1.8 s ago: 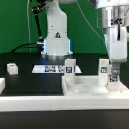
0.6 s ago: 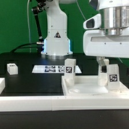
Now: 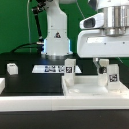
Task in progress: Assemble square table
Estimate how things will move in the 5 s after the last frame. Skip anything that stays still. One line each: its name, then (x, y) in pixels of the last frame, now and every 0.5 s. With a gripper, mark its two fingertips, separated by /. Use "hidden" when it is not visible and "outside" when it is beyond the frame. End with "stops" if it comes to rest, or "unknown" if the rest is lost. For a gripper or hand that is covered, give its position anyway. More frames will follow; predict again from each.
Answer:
gripper: (104, 73)/outside (102, 74)/(128, 73) (109, 74)/(120, 74) (108, 74)/(119, 74) (110, 73)/(118, 75) (112, 73)/(116, 75) (114, 73)/(115, 75) (115, 73)/(113, 76) (114, 72)/(114, 76) (109, 72)/(119, 76) (106, 72)/(124, 75)

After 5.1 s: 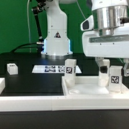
gripper: (106, 73)/(125, 75) (106, 72)/outside (108, 72)/(128, 73) (111, 73)/(122, 73) (112, 72)/(121, 74) (114, 72)/(119, 74) (116, 72)/(118, 75) (118, 72)/(117, 75) (119, 73)/(118, 75) (117, 72)/(118, 76) (111, 72)/(124, 76)

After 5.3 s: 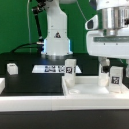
gripper: (108, 72)/(127, 76) (104, 73)/(128, 75) (105, 73)/(127, 75) (110, 74)/(122, 74) (111, 74)/(121, 75) (113, 73)/(120, 75) (116, 73)/(119, 75) (118, 73)/(118, 76) (119, 73)/(118, 76) (117, 72)/(118, 77) (112, 72)/(123, 77)

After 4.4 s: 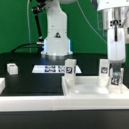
gripper: (118, 73)/(118, 76) (113, 72)/(122, 77) (107, 72)/(127, 76) (106, 72)/outside (111, 73)/(123, 75) (111, 73)/(122, 75) (112, 73)/(120, 75) (115, 73)/(118, 75) (117, 73)/(117, 75) (118, 73)/(118, 76) (115, 72)/(124, 77)

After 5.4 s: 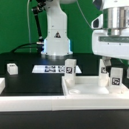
white table leg with markers: (116, 81) (116, 81) (116, 81) (116, 81) (115, 81) (115, 81) (115, 81) (116, 81) (115, 81) (113, 80) (113, 80)
gripper: (112, 72)/(128, 76) (108, 73)/outside (106, 73)/outside (106, 74)/(127, 75) (111, 74)/(122, 75) (111, 74)/(122, 76) (111, 73)/(118, 76) (113, 73)/(116, 76) (114, 73)/(115, 76) (113, 73)/(112, 75) (113, 71)/(115, 76)

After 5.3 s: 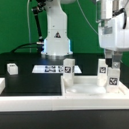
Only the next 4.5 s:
gripper: (110, 65)/(116, 68) (106, 61)/(111, 64) (97, 60)/(105, 64) (93, 61)/(105, 64) (70, 63)/(92, 65) (66, 64)/(90, 64) (52, 64)/(73, 64) (41, 63)/(60, 62) (18, 63)/(38, 62) (16, 63)/(36, 62)

